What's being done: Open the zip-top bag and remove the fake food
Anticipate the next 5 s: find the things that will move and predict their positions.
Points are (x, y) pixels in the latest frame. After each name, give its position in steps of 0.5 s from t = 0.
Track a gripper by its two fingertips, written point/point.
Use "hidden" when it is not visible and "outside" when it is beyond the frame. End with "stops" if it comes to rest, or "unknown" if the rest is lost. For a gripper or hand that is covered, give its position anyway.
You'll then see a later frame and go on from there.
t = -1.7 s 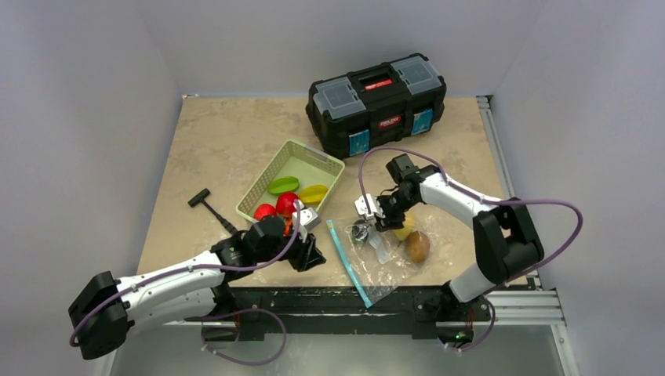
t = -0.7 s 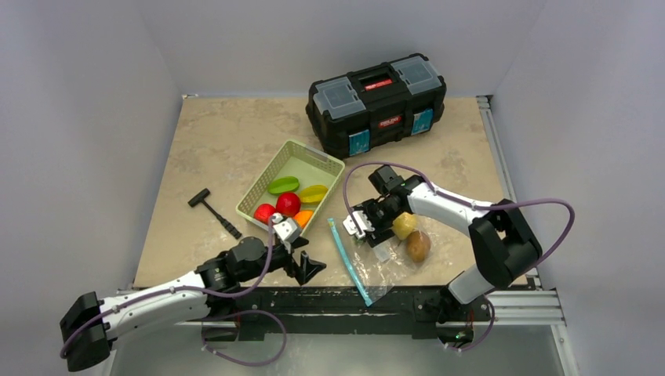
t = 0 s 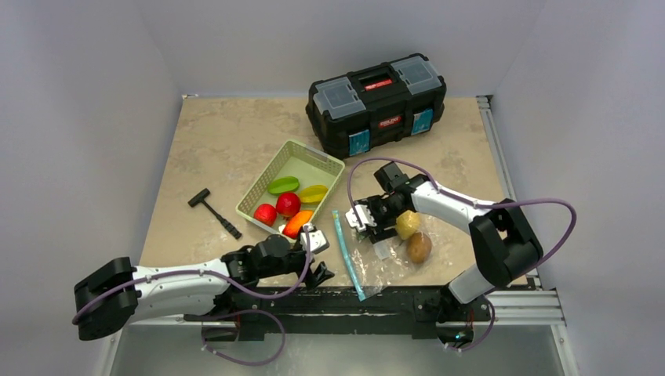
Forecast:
dark purple fake mangosteen: (364, 231) (365, 232) (361, 236) (356, 238) (356, 241) (356, 242) (356, 243) (352, 246) (344, 248) (332, 246) (320, 241)
robot's left gripper: (325, 250)/(335, 273) (327, 246)/(337, 269) (331, 248)/(339, 268) (341, 246)/(348, 264) (346, 238)/(356, 259) (352, 232)/(365, 256) (354, 233)/(365, 251) (351, 233)/(362, 252) (344, 235)/(355, 255) (330, 237)/(341, 256) (316, 231)/(330, 249)
robot's right gripper: (374, 237)/(364, 218) (377, 236)/(370, 220) (374, 235)/(373, 232) (373, 236)/(371, 233) (370, 238)/(369, 235) (367, 241)/(365, 238) (366, 242)/(364, 239) (366, 241)/(365, 239) (370, 233)/(369, 230) stops

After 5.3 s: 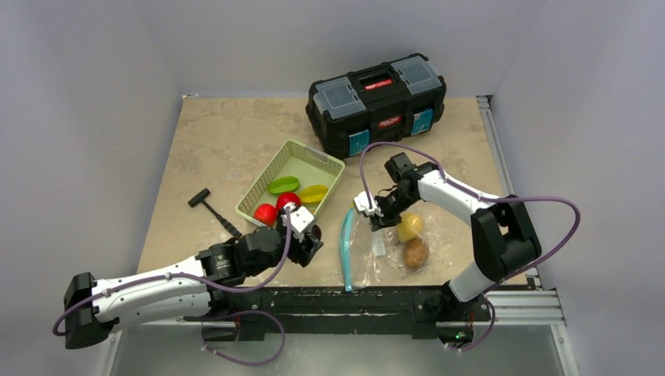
dark purple fake mangosteen: (313, 234) (301, 220) (292, 208) (290, 200) hidden hidden (293, 166) stops
robot's left gripper: (307, 224)/(322, 241) (294, 212)/(311, 224) (283, 203)/(302, 211) (281, 197)/(301, 202) (288, 182)/(307, 186) (289, 171)/(317, 175) (285, 178)/(312, 183) (292, 206)/(313, 214) (302, 236)/(319, 249) (303, 241)/(319, 255) (304, 242)/(319, 255)
robot's right gripper: (371, 230)/(370, 227) (372, 230)/(370, 227) (372, 230)/(371, 227) (372, 230)/(371, 227) (372, 230)/(371, 227) (372, 230)/(371, 227) (373, 230)/(372, 226) (375, 228)/(372, 221) (385, 230)/(379, 206) (406, 220)/(405, 194) (416, 236)/(412, 211)

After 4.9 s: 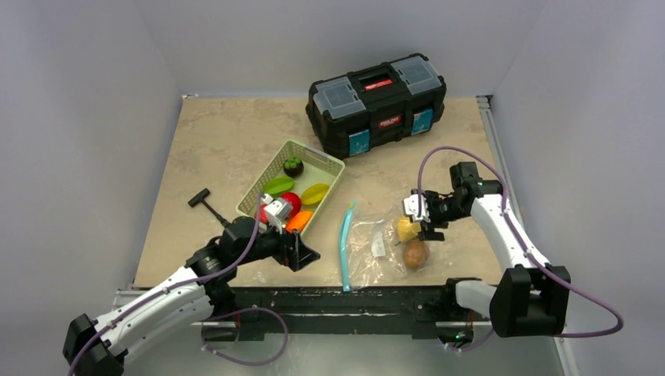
clear zip-top bag with blue seal: (387, 247) (384, 249) (381, 250) (379, 247) (378, 244) (377, 240) (375, 239) (376, 241) (377, 244) (379, 251) (378, 252)
yellow fake pear: (407, 228) (401, 228) (394, 228) (390, 225) (386, 222) (383, 218) (378, 220) (372, 223) (365, 226) (369, 233) (366, 236)
brown fake potato: (415, 253) (413, 252) (412, 251) (409, 247) (406, 242) (403, 238) (401, 234) (402, 238) (403, 243) (408, 250) (407, 251)
robot's left gripper: (304, 242)/(319, 255) (307, 243)/(322, 256) (308, 246)/(322, 257) (312, 247)/(325, 258) (313, 247)/(326, 258) (314, 248)/(325, 257) (313, 249)/(325, 258) (313, 248)/(325, 258) (316, 252)/(327, 265) stops
robot's right gripper: (416, 235)/(412, 210) (415, 232)/(413, 214) (408, 235)/(404, 214) (400, 228)/(400, 228) (401, 222)/(399, 202) (394, 225)/(386, 202) (387, 222)/(379, 204) (384, 221)/(382, 218) (387, 227)/(387, 226) (392, 235)/(392, 234) (392, 240)/(387, 230)

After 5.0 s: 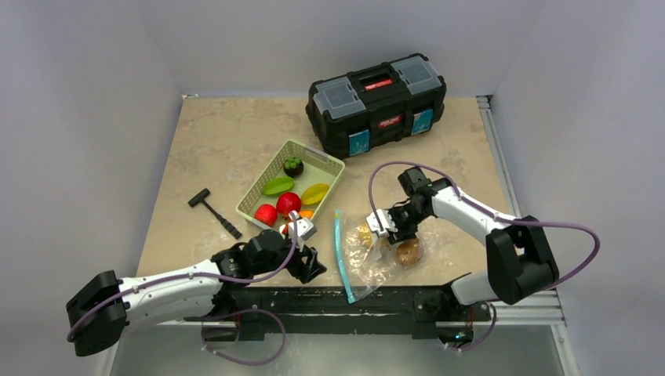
yellow fake pear: (366, 236) (363, 240) (360, 244) (358, 244) (357, 243) (356, 245) (354, 248) (352, 249) (347, 249) (338, 250) (328, 253)
robot's left gripper: (315, 253)/(326, 268) (315, 253)/(326, 267) (317, 256)/(327, 269) (330, 253)/(339, 271) (333, 248)/(340, 267) (339, 242)/(348, 264) (347, 237)/(358, 266) (350, 234)/(362, 261) (347, 238)/(356, 256) (340, 242)/(348, 262) (323, 245)/(333, 264)
robot's right gripper: (392, 241)/(386, 229) (389, 244)/(378, 222) (378, 240)/(375, 234) (375, 238)/(372, 233) (374, 239)/(369, 230) (369, 243)/(367, 239) (366, 243)/(366, 243) (364, 245)/(364, 245) (364, 244)/(364, 244) (368, 239)/(368, 239) (373, 234)/(372, 233)

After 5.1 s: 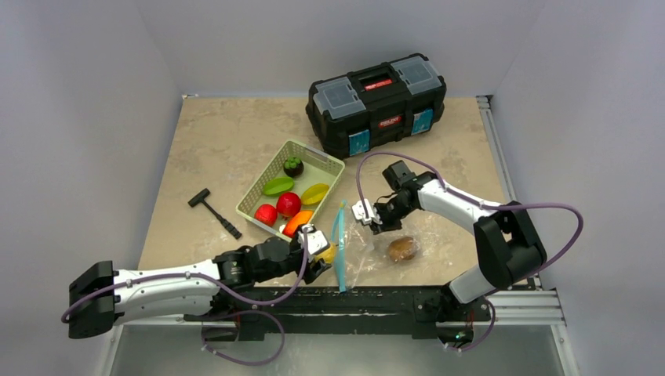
clear zip-top bag with blue seal: (379, 246) (379, 245) (379, 244) (379, 244) (379, 243) (379, 243) (379, 242) (380, 240) (380, 235) stops
yellow fake pear: (326, 253) (315, 243) (302, 227) (297, 206) (292, 184) (300, 178) (310, 174) (314, 174) (309, 175) stops
robot's left gripper: (322, 244)/(332, 264) (310, 237)/(322, 255) (297, 224)/(312, 239) (288, 208)/(305, 218) (282, 190)/(301, 194) (289, 177)/(307, 180) (286, 179)/(313, 182) (285, 177)/(310, 182) (298, 191)/(317, 199) (300, 207)/(316, 216) (312, 231)/(326, 244)
robot's right gripper: (373, 234)/(373, 233) (375, 232)/(375, 232) (376, 232)/(375, 232) (376, 232)/(376, 231) (376, 232)/(376, 231) (376, 232)/(376, 231) (377, 231)/(377, 230) (378, 230)/(378, 229) (382, 224)/(382, 221) (384, 220)/(383, 216) (387, 224)/(384, 206)

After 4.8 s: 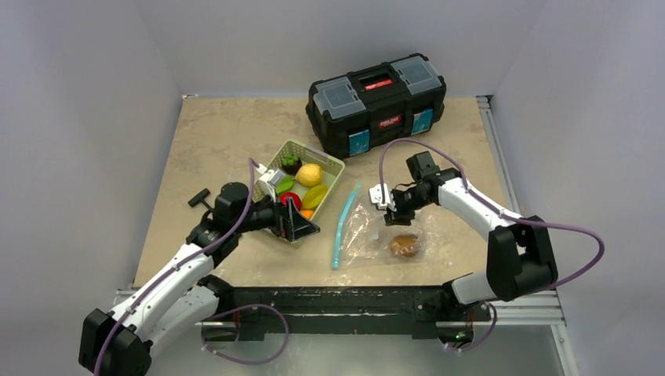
brown fake potato: (404, 245) (404, 245) (403, 245) (403, 245) (399, 245) (391, 240) (384, 230) stops
robot's left gripper: (305, 220)/(319, 229) (309, 231)/(324, 246) (307, 236)/(323, 250) (305, 237)/(321, 250) stops
robot's right gripper: (385, 224)/(383, 212) (397, 230)/(393, 209) (412, 249)/(409, 229) (415, 252)/(413, 231) (414, 250)/(412, 231) (411, 245)/(411, 244) (408, 226)/(407, 224) (408, 224)/(405, 206) (400, 235)/(397, 214) stops

